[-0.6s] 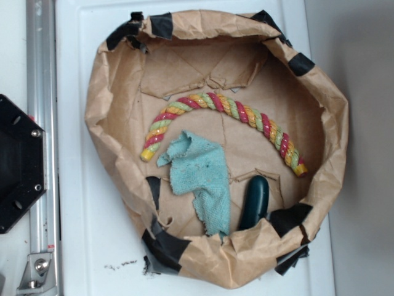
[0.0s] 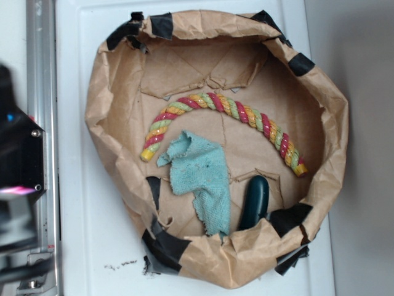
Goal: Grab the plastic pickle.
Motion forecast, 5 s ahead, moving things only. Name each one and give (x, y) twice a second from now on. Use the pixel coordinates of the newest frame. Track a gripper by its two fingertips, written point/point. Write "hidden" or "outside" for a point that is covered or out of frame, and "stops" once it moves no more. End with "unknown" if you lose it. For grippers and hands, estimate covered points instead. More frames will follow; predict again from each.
dark green plastic pickle: (254, 209) (254, 209) (254, 209) (254, 209) (247, 207) (230, 205) (228, 211) (232, 222) (235, 234) (234, 244) (235, 244)
teal cloth: (199, 179) (199, 179) (199, 179) (205, 185) (206, 188) (196, 181) (194, 180) (197, 182) (201, 183) (206, 179) (210, 164)
black robot gripper: outside outside (237, 179)/(262, 163) (239, 190)/(264, 174) (232, 202)/(256, 186) (210, 205)/(235, 190) (203, 204)/(228, 189) (205, 202)/(227, 182) (219, 211)/(235, 184) (223, 216)/(234, 182) (215, 214)/(227, 179)

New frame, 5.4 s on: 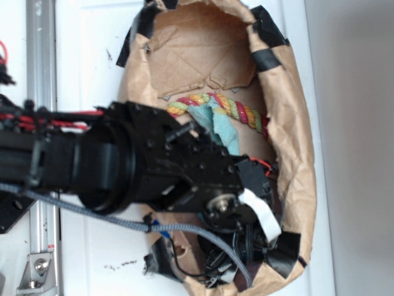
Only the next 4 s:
dark green plastic pickle: (236, 244) hidden hidden (249, 213) (248, 213) hidden hidden hidden (266, 162)
black robot gripper: (214, 237)/(231, 205) (216, 235)/(237, 210) (210, 214)/(234, 193) (212, 204)/(234, 180) (222, 215)/(245, 189) (231, 220)/(255, 198) (235, 217)/(255, 201) (238, 209)/(253, 192) (254, 176)/(260, 149)

